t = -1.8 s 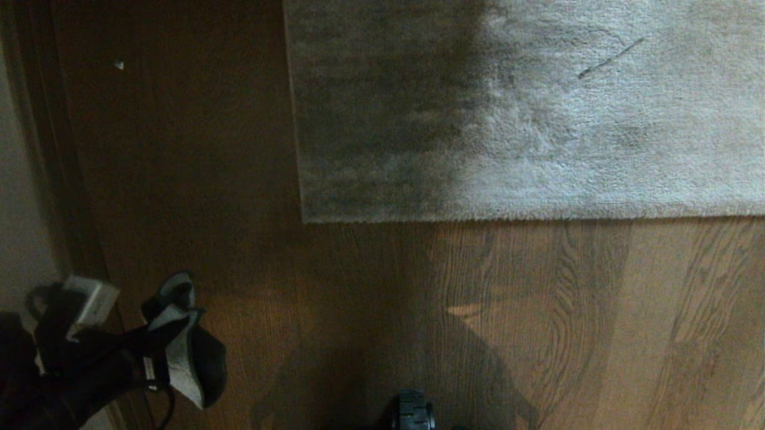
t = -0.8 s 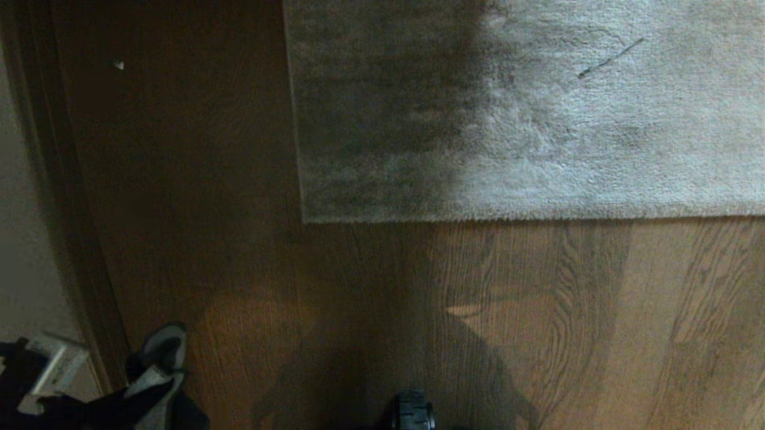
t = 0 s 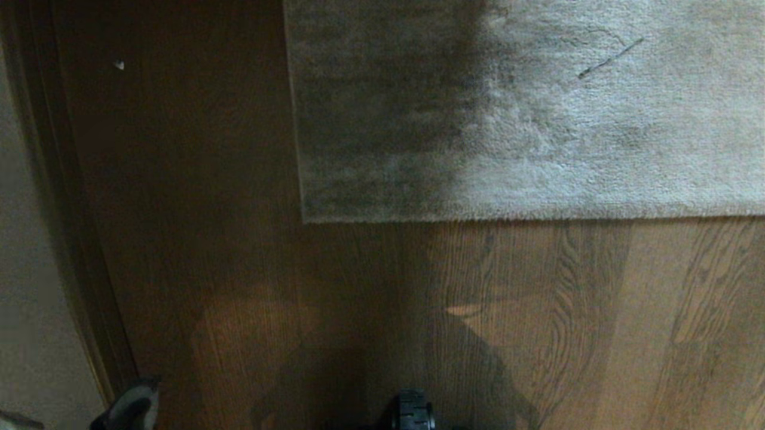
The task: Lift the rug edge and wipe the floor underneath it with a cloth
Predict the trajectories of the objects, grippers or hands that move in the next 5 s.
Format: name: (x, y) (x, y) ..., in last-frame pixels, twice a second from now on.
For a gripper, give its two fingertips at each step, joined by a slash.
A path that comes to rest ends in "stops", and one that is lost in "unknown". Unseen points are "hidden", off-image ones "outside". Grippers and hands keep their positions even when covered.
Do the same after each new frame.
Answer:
dark and light grey cloth: (129, 414) (90, 413) (63, 414) (47, 411) (36, 408) stops

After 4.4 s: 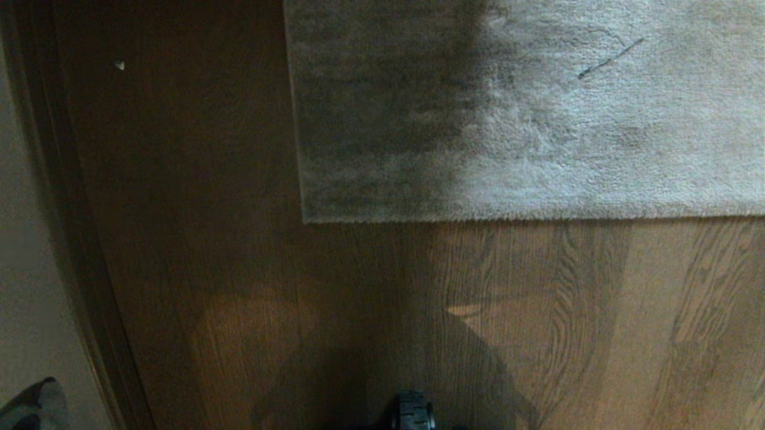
robot's right gripper: outside outside outside (740, 307)/(741, 306) (644, 314)/(645, 313) (563, 302)/(564, 302) (542, 313)/(542, 313) (535, 323)/(537, 321) (526, 348)/(545, 327) (521, 348)/(546, 320) (502, 303)/(539, 292)

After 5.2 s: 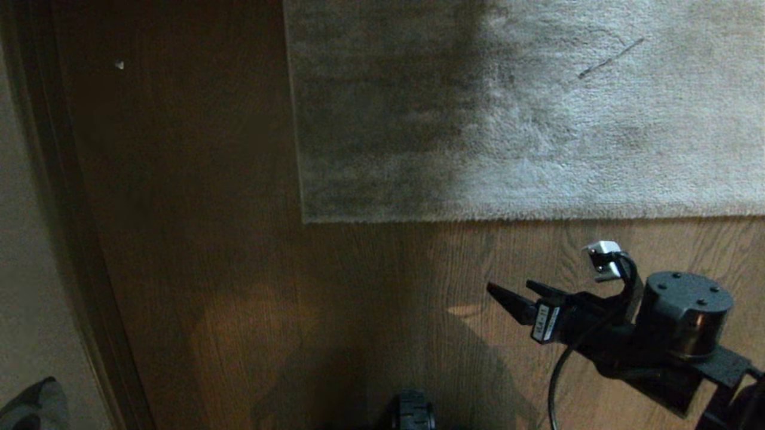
robot's right gripper: (491, 284)/(532, 281) (497, 263)/(542, 274) (483, 219)/(519, 248) (447, 209)/(478, 241) (413, 206)/(445, 236) (398, 203)/(431, 231) (394, 204)/(427, 229) (403, 195)/(435, 221) (412, 181)/(443, 207) (427, 160)/(458, 189) (428, 146)/(460, 174)

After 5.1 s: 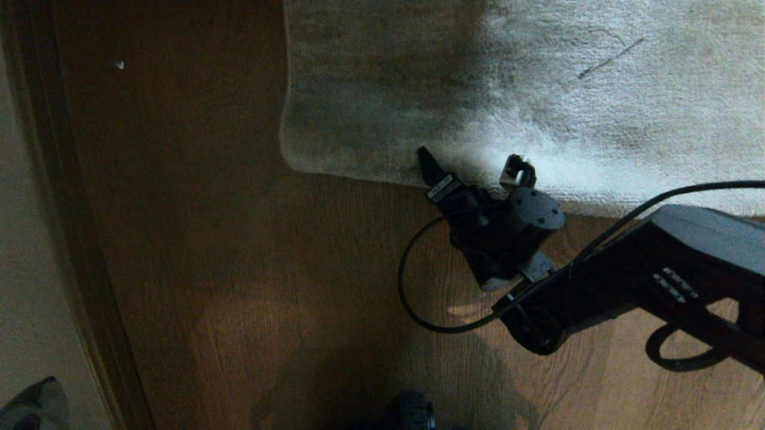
robot's right gripper: (428, 143)/(460, 171) (427, 143)/(460, 170) (427, 143)/(461, 170) (427, 143)/(461, 170) (426, 144)/(461, 170) (424, 135)/(459, 162) (423, 111)/(459, 143) (427, 123)/(468, 151) (440, 131)/(488, 157) (452, 140)/(501, 164) (472, 150)/(522, 174)

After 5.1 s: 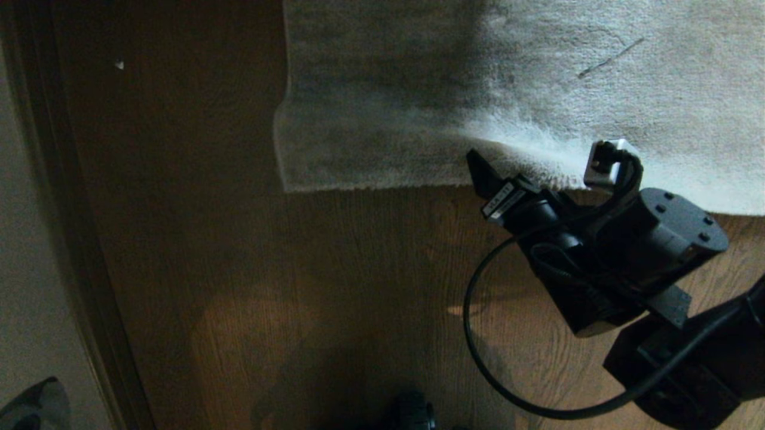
robot's right gripper: (473, 147)/(523, 172) (475, 139)/(524, 166) (449, 184)/(498, 205) (432, 265)/(483, 274) (379, 219)/(424, 241) (333, 216)/(376, 240) (318, 229)/(363, 247) (324, 223)/(367, 240) (337, 210)/(378, 227) (345, 194)/(384, 214) (344, 179)/(382, 200)

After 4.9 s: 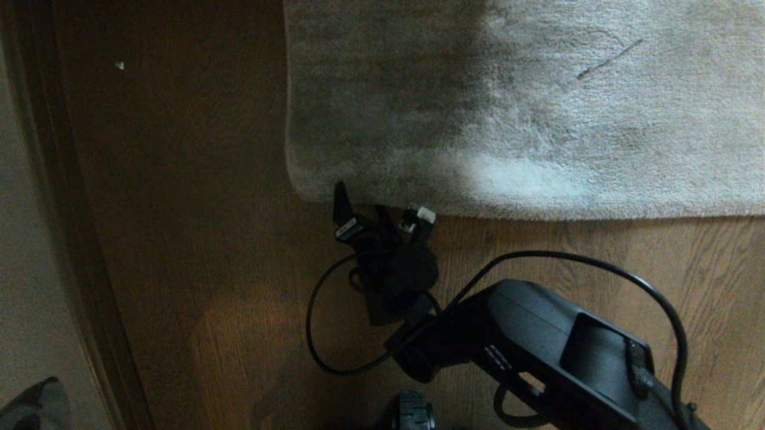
grey rug: (530, 106) (532, 104) (535, 102) (538, 101) stops
robot's right gripper: (344, 180)/(383, 202) (342, 166)/(382, 187) (351, 153)/(393, 174) (378, 147)/(418, 169) (381, 142)/(421, 165) (381, 140)/(422, 163) (383, 132)/(424, 157) stops

